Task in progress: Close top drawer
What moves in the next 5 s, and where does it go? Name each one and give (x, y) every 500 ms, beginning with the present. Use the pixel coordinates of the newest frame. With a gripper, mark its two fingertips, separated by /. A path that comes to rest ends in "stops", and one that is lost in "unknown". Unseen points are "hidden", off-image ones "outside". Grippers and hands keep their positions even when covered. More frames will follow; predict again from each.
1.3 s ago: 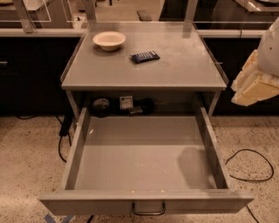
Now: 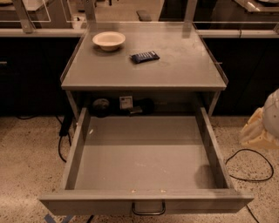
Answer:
robot gripper: (241, 133)/(241, 142) (231, 149)/(233, 157) (229, 153)/(230, 160) (226, 172)/(228, 179) (221, 189)/(223, 197) (215, 203)/(217, 210) (210, 211)/(212, 215) (204, 219)/(207, 221) (196, 217)/(199, 221) (188, 212)/(191, 219) (185, 207)/(187, 215)

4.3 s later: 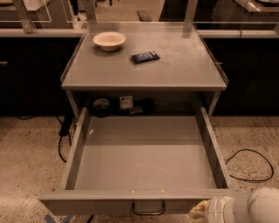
grey drawer: (146, 161) (146, 161) (146, 159) (146, 150) (146, 150) (145, 148) (145, 143) (145, 141) (145, 139) (145, 138) (145, 137)
robot gripper: (189, 213)/(192, 221) (186, 209)/(189, 216) (187, 205)/(189, 212) (194, 193)/(195, 199) (194, 189)/(195, 195) (192, 180)/(193, 187) (187, 170)/(187, 177) (185, 167)/(186, 174) (185, 166)/(186, 173) stops

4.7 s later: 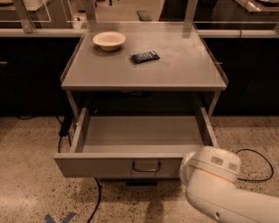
grey drawer: (145, 137) (145, 137) (145, 135) (145, 130) (145, 128) (145, 127) (144, 124) (144, 121) (144, 118) (144, 116) (144, 114)
robot gripper: (184, 164)/(185, 171) (182, 166)/(183, 172) (183, 168)/(183, 172) (183, 156)/(183, 161) (187, 150)/(186, 156) (191, 148)/(190, 154) (192, 144)/(191, 150) (193, 139)/(192, 145) (195, 134)/(194, 140) (198, 129)/(197, 135) (198, 124)/(197, 130)

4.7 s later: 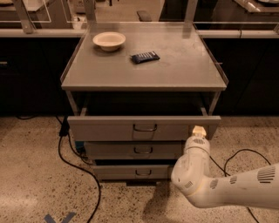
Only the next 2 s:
robot gripper: (199, 127)/(198, 133) (197, 123)/(197, 129) (196, 119)/(195, 125) (199, 116)/(199, 122) (212, 115)/(211, 122)

